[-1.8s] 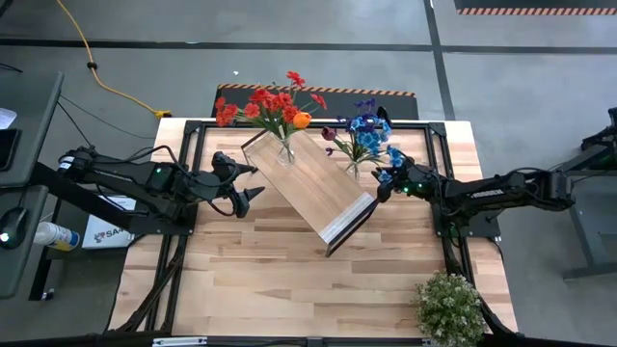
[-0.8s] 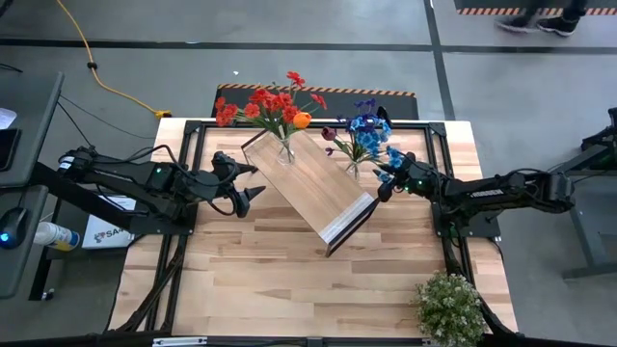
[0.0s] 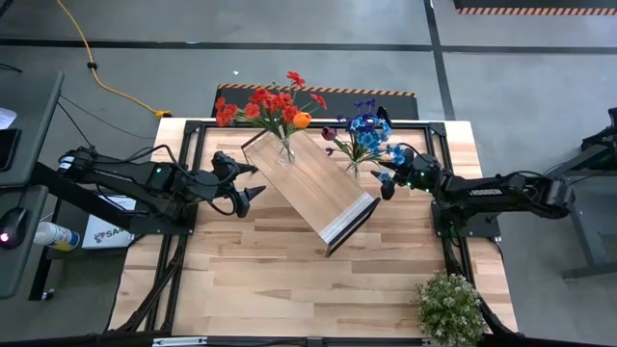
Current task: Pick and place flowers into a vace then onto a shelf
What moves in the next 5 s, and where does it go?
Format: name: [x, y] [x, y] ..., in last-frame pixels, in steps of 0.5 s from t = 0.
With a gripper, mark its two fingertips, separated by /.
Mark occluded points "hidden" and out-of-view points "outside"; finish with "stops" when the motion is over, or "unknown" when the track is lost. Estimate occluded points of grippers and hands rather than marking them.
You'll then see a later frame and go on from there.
robot's right gripper: [371, 171]/[377, 163] [371, 169]/[377, 161] [371, 165]/[378, 158] [367, 165]/[373, 158] [358, 167]/[363, 159] stops

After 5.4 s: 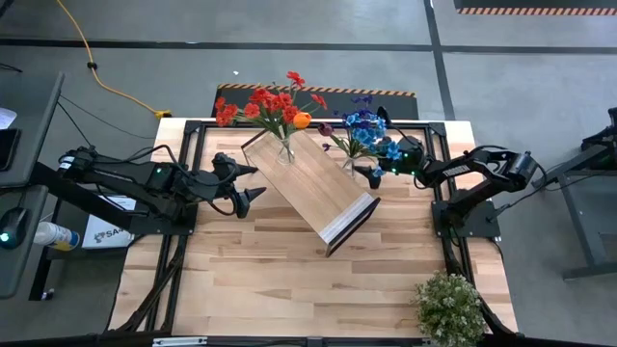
glass vase with blue and purple flowers: [357, 138] [357, 138] [356, 137] [355, 135] [355, 134] [355, 134] [355, 134] [354, 133] [354, 131] [353, 130] [346, 125]
robot's right gripper: [352, 167]/[359, 152] [352, 164]/[358, 148] [352, 163]/[358, 148] [351, 163]/[357, 148] [347, 161]/[354, 146] [347, 160]/[354, 144] [346, 159]/[354, 143] [347, 157]/[354, 145] [348, 155]/[353, 147] [348, 155]/[352, 147] [345, 160]/[349, 152]

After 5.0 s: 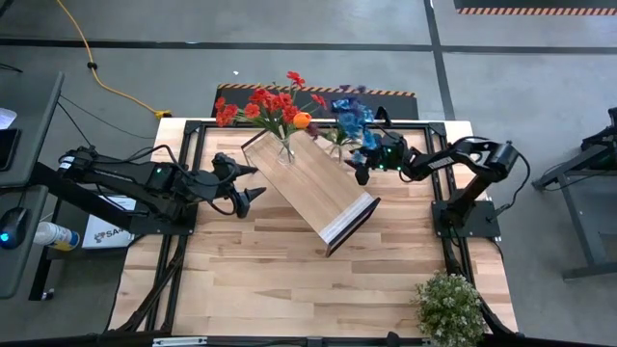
robot's right gripper: [345, 160]/[349, 152] [347, 154]/[352, 146] [347, 154]/[352, 146] [343, 158]/[347, 148] [341, 156]/[345, 145] [340, 153]/[344, 142] [340, 154]/[343, 142] [337, 151]/[342, 140] stops

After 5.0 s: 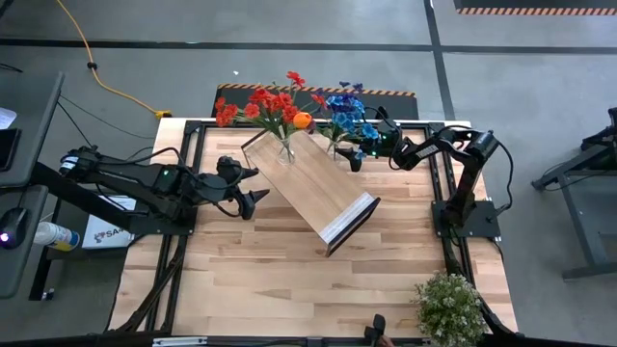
robot's right gripper: [335, 150]/[340, 139] [336, 150]/[341, 139] [337, 150]/[343, 140] [337, 150]/[343, 140] [335, 154]/[342, 139] [335, 149]/[342, 133] [333, 148]/[341, 133] [330, 147]/[336, 132] [326, 146]/[333, 131] stops

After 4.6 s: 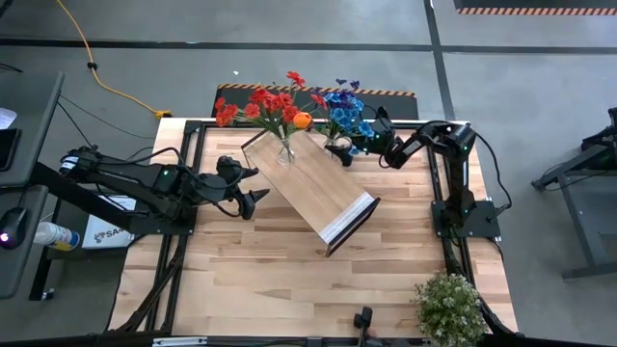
glass vase with blue and purple flowers: [340, 117] [340, 117] [340, 117] [342, 113] [345, 109] [352, 99] [366, 89] [381, 78] [400, 82] [406, 101] [392, 122]
robot's right gripper: [326, 146]/[332, 131] [323, 145]/[329, 130] [324, 144]/[330, 130] [325, 140]/[329, 132] [326, 136]/[329, 131] [331, 128]/[335, 123] [339, 117]/[343, 112] [354, 105]/[360, 100] [370, 109]/[375, 103] [375, 139]/[374, 129] [361, 160]/[357, 150]

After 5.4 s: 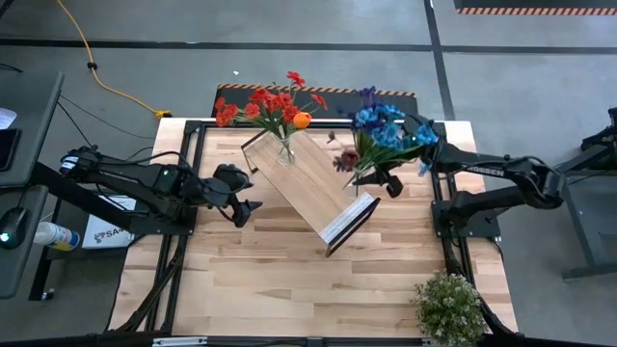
glass vase with blue and purple flowers: [376, 139] [360, 158] [349, 167] stops
robot's right gripper: [353, 181]/[347, 171] [337, 195]/[332, 185] [330, 203]/[324, 193] [329, 203]/[323, 192] [328, 203]/[322, 190] [329, 203]/[322, 191] [329, 199]/[323, 186] stops

